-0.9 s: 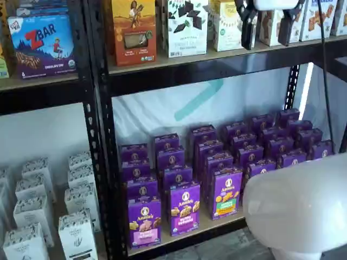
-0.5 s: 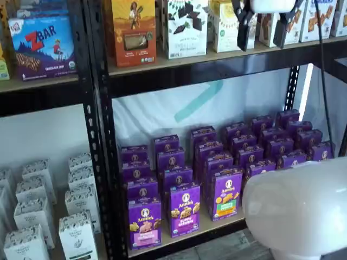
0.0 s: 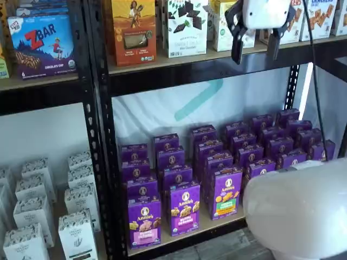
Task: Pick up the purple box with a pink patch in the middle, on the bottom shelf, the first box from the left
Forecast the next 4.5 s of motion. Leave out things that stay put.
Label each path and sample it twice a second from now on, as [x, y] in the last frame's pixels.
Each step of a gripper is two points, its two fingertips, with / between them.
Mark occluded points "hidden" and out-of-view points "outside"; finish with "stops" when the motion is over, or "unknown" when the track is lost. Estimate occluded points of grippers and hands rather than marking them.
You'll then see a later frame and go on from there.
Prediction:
black two-finger gripper with white body: [237, 63]/[272, 60] [226, 84]/[260, 81] [214, 108]/[246, 105] [206, 131]/[236, 128] [196, 156]/[226, 152] [187, 176]/[215, 172] [180, 190]/[207, 185] [172, 204]/[199, 199] [170, 211]/[197, 207] [168, 210]/[194, 206]

